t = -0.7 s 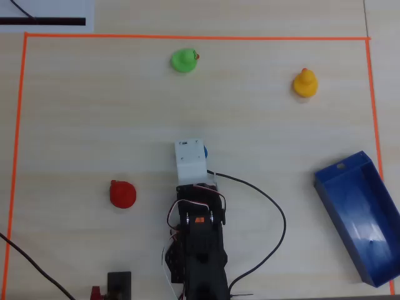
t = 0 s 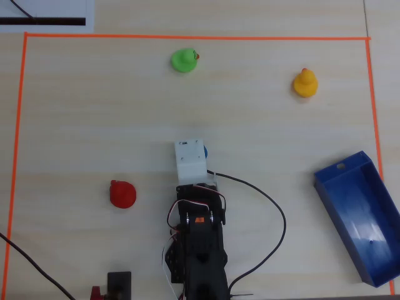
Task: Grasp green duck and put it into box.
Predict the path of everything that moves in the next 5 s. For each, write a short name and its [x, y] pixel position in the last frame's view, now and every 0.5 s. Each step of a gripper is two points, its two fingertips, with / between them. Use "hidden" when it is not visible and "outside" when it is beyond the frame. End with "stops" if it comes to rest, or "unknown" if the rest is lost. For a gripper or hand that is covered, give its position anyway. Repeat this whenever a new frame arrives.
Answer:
gripper: [196, 188]/[195, 188] [196, 188]/[195, 188] [196, 188]/[195, 188] [196, 187]/[194, 188] [197, 178]/[197, 178] [186, 83]/[183, 84] [189, 41]/[161, 45] [206, 46]/[177, 49] [208, 46]/[180, 48] [201, 52]/[180, 55] [200, 56]/[195, 57]

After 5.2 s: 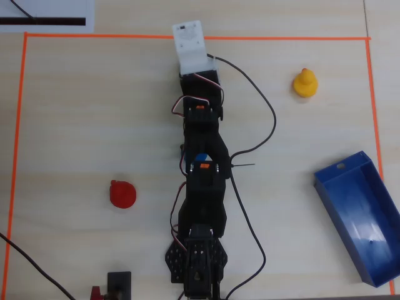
green rubber duck: hidden [241, 82] [322, 146] [362, 203] [375, 224] [372, 223] [367, 221] [362, 219] stops
gripper: [202, 56]/[197, 56] [251, 82]/[245, 80] [338, 146]/[333, 142] [371, 214]/[368, 208] [386, 224]/[384, 219] [384, 229]/[381, 222] [381, 224]/[371, 208] [366, 158]/[361, 148] [202, 176]/[202, 176] [195, 187]/[195, 187] [195, 187]/[193, 187]

